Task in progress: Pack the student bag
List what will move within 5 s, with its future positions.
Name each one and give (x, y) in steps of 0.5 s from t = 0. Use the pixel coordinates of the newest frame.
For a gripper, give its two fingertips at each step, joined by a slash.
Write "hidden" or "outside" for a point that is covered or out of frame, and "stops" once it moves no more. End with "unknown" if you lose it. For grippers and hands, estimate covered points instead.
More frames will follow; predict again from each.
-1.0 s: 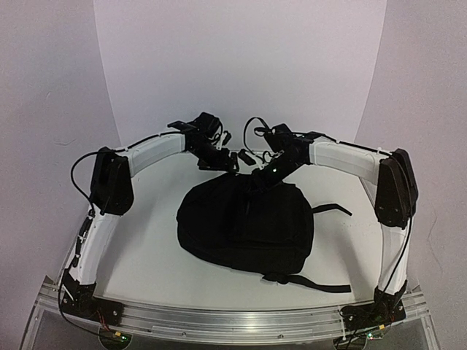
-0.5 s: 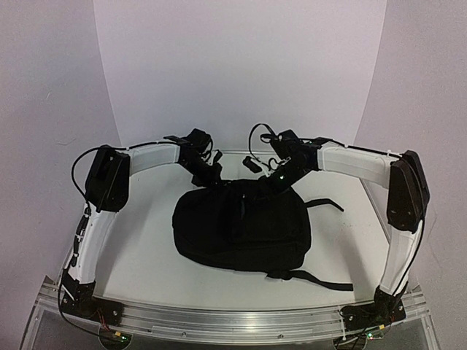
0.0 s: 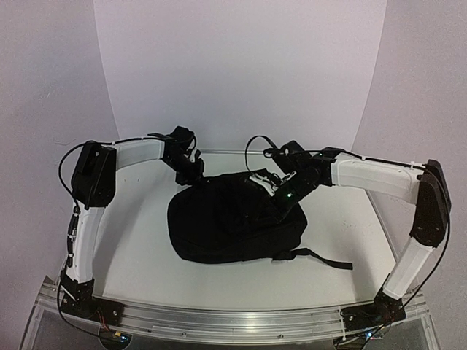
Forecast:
black backpack: (235, 219) (233, 220) (231, 216) (231, 214) (231, 214) (231, 214) (231, 214) (231, 214) (230, 210) (233, 194) (232, 189)
robot's left gripper: (204, 183)/(204, 183) (199, 185)/(199, 185) (179, 202)/(181, 201) (177, 186)/(198, 176) (170, 231)/(188, 231) (183, 269)/(198, 273) (177, 239)/(193, 235) (159, 231)/(175, 224) (169, 252)/(188, 256) (190, 264)/(205, 280) (194, 244)/(213, 256)
robot's right gripper: (250, 228)/(250, 228) (265, 238)/(265, 238) (270, 196)/(270, 196) (283, 185)/(293, 190) (282, 214)/(290, 221) (274, 237)/(280, 234) (246, 254)/(244, 239) (233, 256)/(233, 252) (233, 227)/(233, 227) (237, 199)/(237, 199) (237, 200)/(237, 200)

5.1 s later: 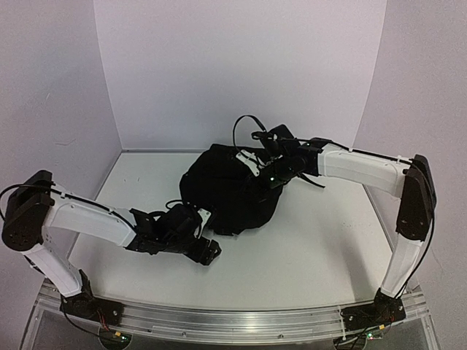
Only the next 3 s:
black backpack: (232, 189) (231, 186) (232, 184) (245, 147) (242, 186) (237, 210) (233, 218)
robot's left gripper: (199, 241)/(219, 252) (210, 228)/(230, 236) (223, 223)/(223, 223) (249, 162)/(249, 162) (230, 216)/(230, 216) (223, 250)/(241, 260) (166, 190)/(190, 179)
robot's right gripper: (236, 198)/(236, 198) (234, 190)/(234, 190) (236, 187)/(236, 187) (246, 121)/(262, 115) (290, 131)/(307, 130) (287, 171)/(302, 171) (276, 195)/(289, 204)

